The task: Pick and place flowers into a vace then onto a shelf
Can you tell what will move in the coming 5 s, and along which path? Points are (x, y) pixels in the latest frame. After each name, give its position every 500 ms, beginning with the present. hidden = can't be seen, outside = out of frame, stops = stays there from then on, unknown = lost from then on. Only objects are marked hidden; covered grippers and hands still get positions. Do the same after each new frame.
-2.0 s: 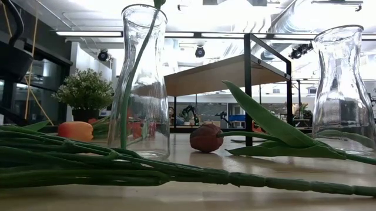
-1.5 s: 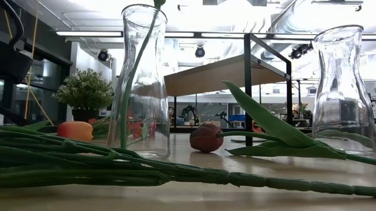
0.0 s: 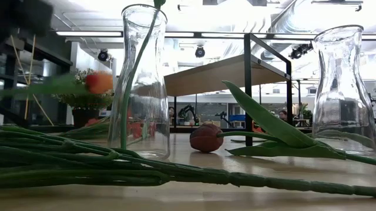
orange tulip: (53, 86) (39, 49) (30, 15) (50, 6) hidden hidden hidden hidden hidden (145, 2) (145, 8)

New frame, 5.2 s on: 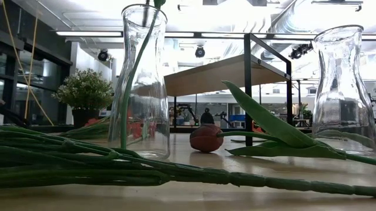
orange tulip: (146, 13) (149, 18) (146, 21) (140, 23) (149, 51) (149, 66) stops

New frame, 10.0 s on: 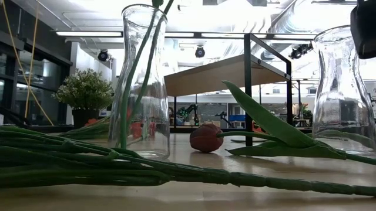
dark red tulip: (276, 134) (276, 134) (276, 134) (276, 134) (276, 134) (276, 134) (276, 134) (277, 134) (278, 133) (280, 133) (286, 125)

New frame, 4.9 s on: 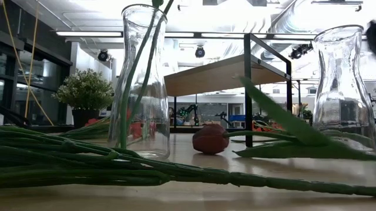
dark red tulip: (284, 133) (291, 94) (301, 64) hidden hidden hidden hidden hidden hidden hidden hidden

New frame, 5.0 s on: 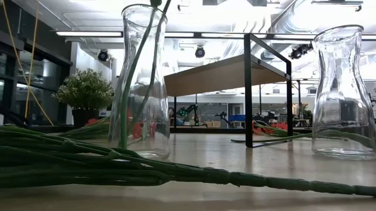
dark red tulip: hidden hidden hidden hidden hidden hidden hidden (147, 2) (152, 11) (154, 16) (153, 19)

